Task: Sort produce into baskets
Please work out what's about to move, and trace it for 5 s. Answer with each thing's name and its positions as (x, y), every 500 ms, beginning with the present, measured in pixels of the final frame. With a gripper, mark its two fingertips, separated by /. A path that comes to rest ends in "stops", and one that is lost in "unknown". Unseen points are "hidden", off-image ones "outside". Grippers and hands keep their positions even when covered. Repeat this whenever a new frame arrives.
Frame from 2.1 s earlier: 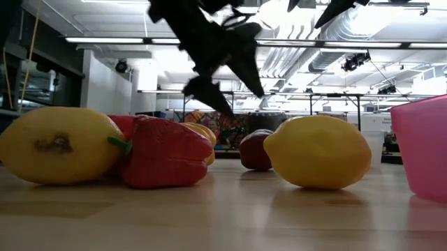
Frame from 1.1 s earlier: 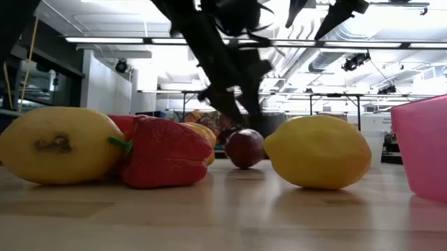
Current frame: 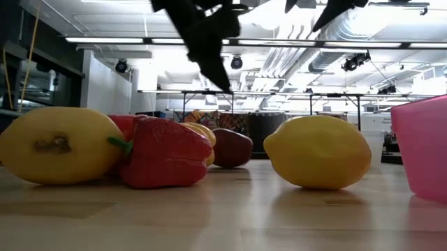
dark red apple: (230, 149) (233, 148) (237, 147) (178, 100) (118, 89) (103, 95) hidden hidden hidden hidden hidden
robot's left gripper: (229, 93)/(229, 88) (235, 134)/(238, 128) (233, 158)/(239, 157) (194, 97)/(203, 93) (107, 102)/(125, 94) (101, 106)/(119, 98) (99, 108)/(121, 100) (110, 106)/(134, 87) (152, 56)/(162, 20) (153, 48)/(163, 9) (157, 41)/outside
robot's right gripper: (287, 17)/(313, 32) (286, 5)/(312, 23) (286, 6)/(312, 23) (287, 7)/(313, 23) (287, 8)/(312, 22) (287, 8)/(312, 22) (286, 7)/(312, 22) (248, 37)/(278, 48) (178, 65)/(206, 88) (173, 122)/(198, 128) (164, 151)/(190, 150)

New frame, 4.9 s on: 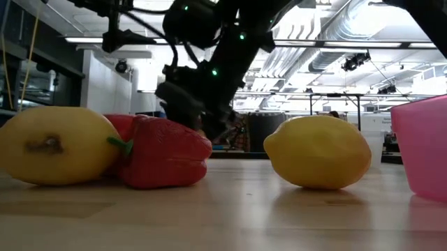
yellow bell pepper: hidden hidden (234, 101) (297, 77) (370, 28) hidden hidden hidden hidden hidden hidden
robot's left gripper: (156, 42)/(165, 1) (165, 24)/outside (167, 16)/outside (168, 19)/outside (177, 36)/outside (191, 29)/outside (193, 24)/outside (193, 24)/outside (193, 24)/outside (193, 24)/outside (191, 16)/outside
robot's right gripper: (168, 153)/(194, 152) (164, 151)/(185, 150) (217, 114)/(226, 110) (295, 87)/(305, 92) (343, 31)/(349, 65) outside outside outside outside/(319, 10) (327, 78)/(300, 99) (326, 184)/(306, 170)

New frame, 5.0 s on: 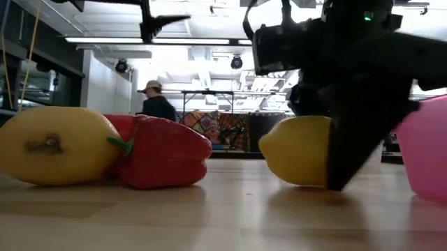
unblemished yellow lemon: (311, 151) (310, 64) (323, 84) (315, 128) (313, 152) (323, 151) stops
red bell pepper: hidden hidden hidden hidden hidden hidden hidden (185, 37) (245, 27) (322, 18) (383, 12)
robot's left gripper: (191, 16)/outside outside outside outside (173, 13)/outside (129, 114)/(94, 112) (130, 152)/(100, 156) (145, 116)/(135, 114) (249, 33)/(252, 12) (413, 19)/outside outside
robot's right gripper: (326, 184)/(306, 170) (306, 82)/(312, 75) (305, 90)/(328, 100) (302, 107)/(329, 120) (291, 45)/(309, 71) (288, 43)/(308, 71) (280, 67)/(305, 93) (292, 32)/(312, 64) outside/(311, 34) outside/(312, 18) outside/(313, 19)

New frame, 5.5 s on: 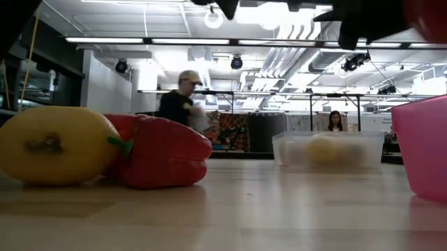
red bell pepper: (123, 145) (123, 145) (123, 145) (122, 145) (120, 146) (207, 53) (335, 7) hidden hidden hidden hidden
robot's left gripper: outside (403, 15)/outside (204, 82)/(206, 56) (140, 116)/(168, 93) (117, 170)/(143, 169) (215, 89)/(232, 62) (357, 12)/outside outside (373, 21)/outside (174, 62)/(143, 23) (104, 105)/(49, 85)
robot's right gripper: outside/(313, 19) outside/(313, 18) outside/(313, 18) outside/(315, 21) outside/(317, 26) outside/(312, 11) outside outside outside outside outside

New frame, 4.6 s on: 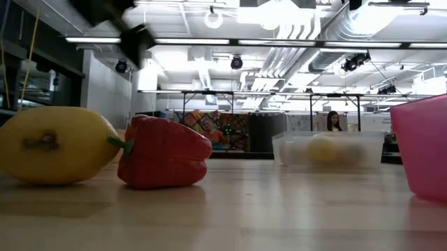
red bell pepper: hidden hidden hidden hidden (242, 4) (386, 14) hidden (394, 83) (333, 120) (296, 143) (295, 144)
robot's left gripper: (141, 70)/(102, 30) (107, 109)/(45, 97) (88, 153)/(4, 156) (104, 131)/(69, 133) (241, 26)/(242, 18) outside outside outside (326, 45)/(321, 15) (272, 97)/(265, 60) (224, 55)/(224, 31)
robot's right gripper: outside outside outside outside outside outside outside/(308, 5) outside/(308, 5) outside/(308, 6) outside/(307, 4) outside

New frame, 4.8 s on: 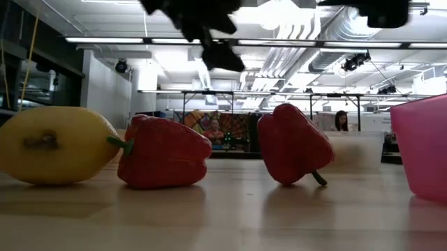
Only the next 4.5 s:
red bell pepper: (295, 144) (295, 144) (295, 144) (295, 144) (295, 144) (295, 144) (295, 144) (296, 144) (307, 139) (322, 68)
robot's left gripper: (244, 72)/(237, 37) (208, 41)/(212, 16) (204, 44)/(207, 20) (205, 44)/(208, 21) (204, 44)/(209, 20) (205, 46)/(211, 24) (254, 49)/(241, 34) (296, 106)/(287, 106) (302, 133)/(302, 136) (313, 87)/(316, 81)
robot's right gripper: outside/(316, 4) outside/(425, 11) outside outside outside outside outside outside outside outside

